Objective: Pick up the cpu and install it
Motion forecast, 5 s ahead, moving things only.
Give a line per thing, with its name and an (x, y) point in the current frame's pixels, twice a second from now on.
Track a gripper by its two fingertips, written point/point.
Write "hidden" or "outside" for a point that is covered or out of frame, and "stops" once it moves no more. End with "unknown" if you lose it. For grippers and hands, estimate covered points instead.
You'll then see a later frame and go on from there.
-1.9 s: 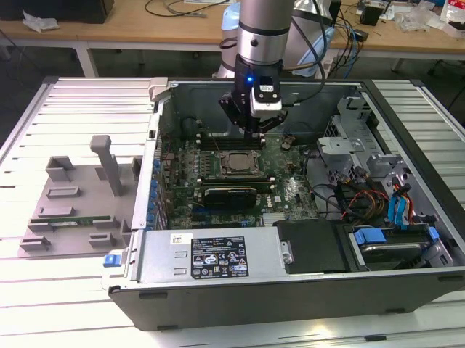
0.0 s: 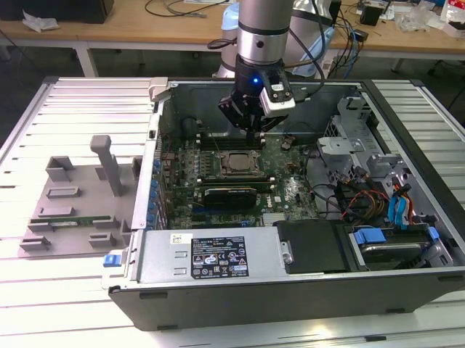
gripper: (249, 145)/(249, 145) (250, 145)/(249, 145) (249, 141)/(249, 141) (249, 140)/(248, 140) (249, 139)/(248, 139) (249, 140)/(248, 140) (243, 140)/(242, 140) (227, 141)/(227, 141) (213, 141)/(212, 141) (204, 138)/(203, 138) (202, 133)/(202, 133)

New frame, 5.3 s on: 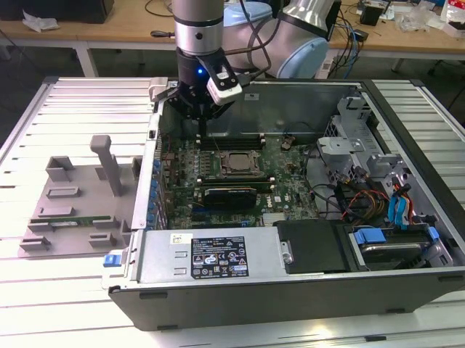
thin metal CPU socket lever: (217, 145) (217, 145) (217, 144) (219, 144) (221, 143) (225, 143) (233, 145) stops
gripper: (202, 133)/(202, 133) (203, 133)/(203, 133) (207, 133)/(207, 133) (212, 134)/(211, 134) (216, 134)/(216, 134) (222, 134)/(222, 134) (227, 134)/(227, 134) (230, 135)/(230, 135) (233, 135)/(233, 135) (237, 136)/(237, 136) (240, 137)/(240, 137)

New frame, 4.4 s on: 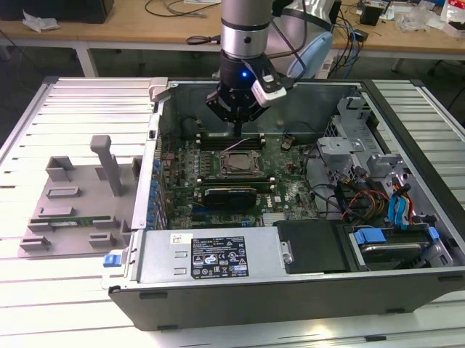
gripper: (236, 136)/(236, 136) (239, 136)/(239, 136) (241, 140)/(240, 140) (237, 141)/(237, 141) (236, 141)/(236, 141) (240, 142)/(240, 142) (243, 144)/(242, 144) (243, 147)/(243, 147) (244, 148)/(244, 148) stops

